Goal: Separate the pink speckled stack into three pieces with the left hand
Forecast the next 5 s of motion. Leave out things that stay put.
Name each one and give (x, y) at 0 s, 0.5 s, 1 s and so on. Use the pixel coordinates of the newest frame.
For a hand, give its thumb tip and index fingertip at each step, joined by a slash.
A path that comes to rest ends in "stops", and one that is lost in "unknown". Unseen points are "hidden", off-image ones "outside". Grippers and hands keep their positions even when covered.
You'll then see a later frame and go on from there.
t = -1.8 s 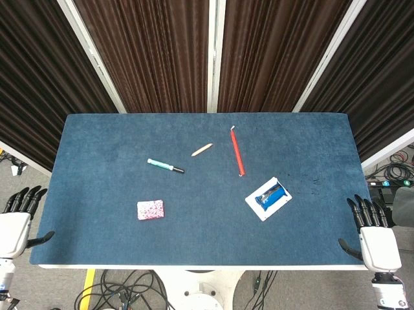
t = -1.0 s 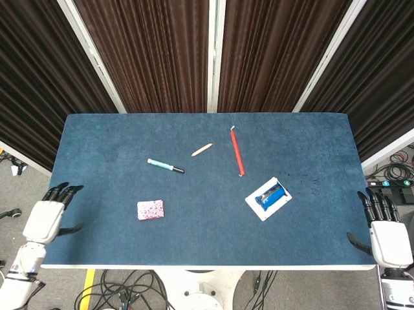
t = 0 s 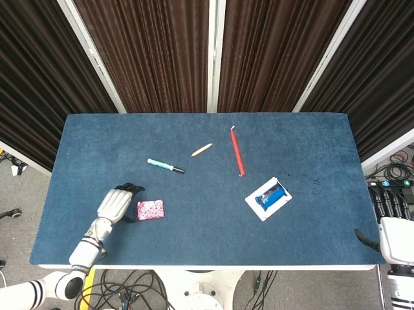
pink speckled card stack: (151, 209) (151, 209) (151, 209) (151, 209) (151, 209) (151, 208) (151, 207) (151, 205) (148, 198) (131, 186) (126, 183)
left hand: (136, 220)/(144, 189) (146, 220)/(152, 190) (151, 220)/(154, 193) (151, 220)/(153, 194) (151, 220)/(152, 196) (151, 219)/(152, 197) (151, 217)/(150, 199) (151, 215)/(149, 200) (147, 208)/(144, 194) (132, 196)/(126, 183) (125, 193)/(118, 175)

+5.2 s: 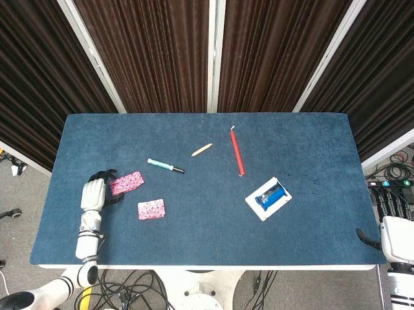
pink speckled card stack: (151, 209) (151, 209) (151, 209) (151, 209) (151, 209) (151, 209) (151, 209) (152, 208) (149, 207) (137, 205) (120, 215)
left hand: (124, 194)/(117, 171) (129, 196)/(125, 172) (148, 211)/(147, 187) (156, 220)/(156, 194) (156, 219)/(156, 195) (155, 218)/(154, 194) (155, 218)/(154, 195) (156, 218)/(154, 197) (153, 216)/(152, 200) (140, 215)/(138, 198) (124, 226)/(122, 208)

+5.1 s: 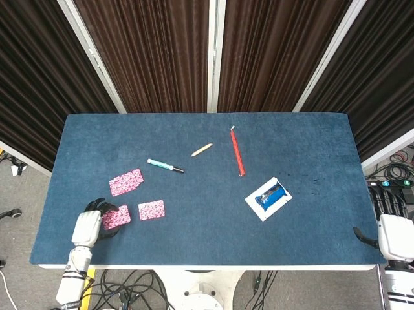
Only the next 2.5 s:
left hand: (120, 229)/(118, 210) (125, 231)/(123, 214) (125, 231)/(122, 210) (112, 219)/(108, 193) (84, 207)/(77, 181) (68, 216)/(62, 190)

